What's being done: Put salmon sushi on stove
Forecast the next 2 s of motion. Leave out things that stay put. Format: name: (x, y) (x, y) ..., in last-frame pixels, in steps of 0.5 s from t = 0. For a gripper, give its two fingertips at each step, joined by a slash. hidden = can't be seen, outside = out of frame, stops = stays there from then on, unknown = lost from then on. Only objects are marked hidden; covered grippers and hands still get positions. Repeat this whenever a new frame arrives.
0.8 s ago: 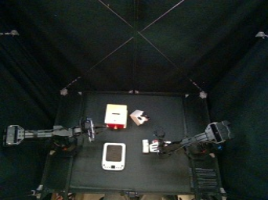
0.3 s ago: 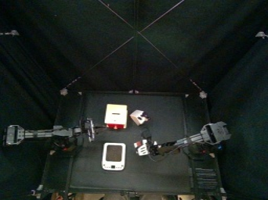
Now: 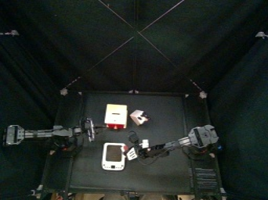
salmon sushi: (124, 149) (117, 149) (117, 149) (116, 149) (115, 150)
right gripper: (124, 152)/(126, 147) (116, 152)/(119, 147) (116, 152)/(119, 147) (115, 153)/(119, 146) (114, 154)/(119, 145)

